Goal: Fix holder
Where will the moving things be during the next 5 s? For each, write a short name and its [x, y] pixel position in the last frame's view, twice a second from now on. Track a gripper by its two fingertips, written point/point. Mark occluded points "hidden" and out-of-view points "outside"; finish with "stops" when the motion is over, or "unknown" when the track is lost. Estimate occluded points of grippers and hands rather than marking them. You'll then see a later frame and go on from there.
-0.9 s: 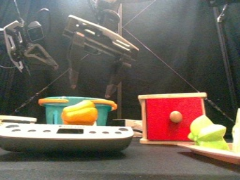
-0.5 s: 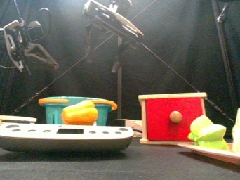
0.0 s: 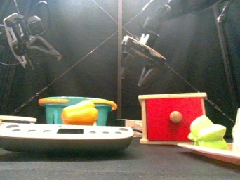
wooden knife and utensil holder: [138, 129] [138, 129] [138, 129] [138, 129] [138, 129] [138, 129] [136, 128] [135, 124] [130, 120] [123, 117] [118, 115]
teal basket with orange handles: [77, 114] [77, 114] [77, 114] [77, 114] [77, 114] [77, 114] [77, 114] [77, 114] [76, 114] [75, 114] [71, 114]
left gripper: [60, 58]/[52, 62] [84, 60]/[75, 63] [109, 76]/[101, 77] [125, 89]/[118, 89] [126, 96]/[117, 95] [117, 91]/[109, 89] [112, 91]/[104, 89] [109, 91]/[101, 88] [104, 89]/[97, 87] [100, 87]/[92, 85] [95, 85]/[88, 83]
right gripper: [122, 78]/[139, 86] [133, 89]/[147, 95] [140, 100]/[151, 106] [145, 109]/[155, 113] [144, 114]/[155, 118] [142, 119]/[151, 123] [141, 120]/[148, 122] [139, 113]/[145, 116] [132, 108]/[137, 110] [122, 103]/[127, 106] [116, 102]/[121, 105]

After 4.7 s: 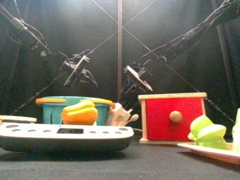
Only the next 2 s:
wooden knife and utensil holder: [120, 115] [116, 115] [114, 115] stops
teal basket with orange handles: [75, 114] [68, 114] [65, 113] stops
left gripper: [97, 86]/[90, 84] [93, 85]/[86, 83] [90, 84]/[82, 81] [88, 83]/[80, 80] [86, 82]/[77, 79]
right gripper: [119, 101]/[123, 104] [114, 102]/[120, 105] [115, 101]/[121, 104] [121, 97]/[129, 99] [128, 93]/[136, 95]

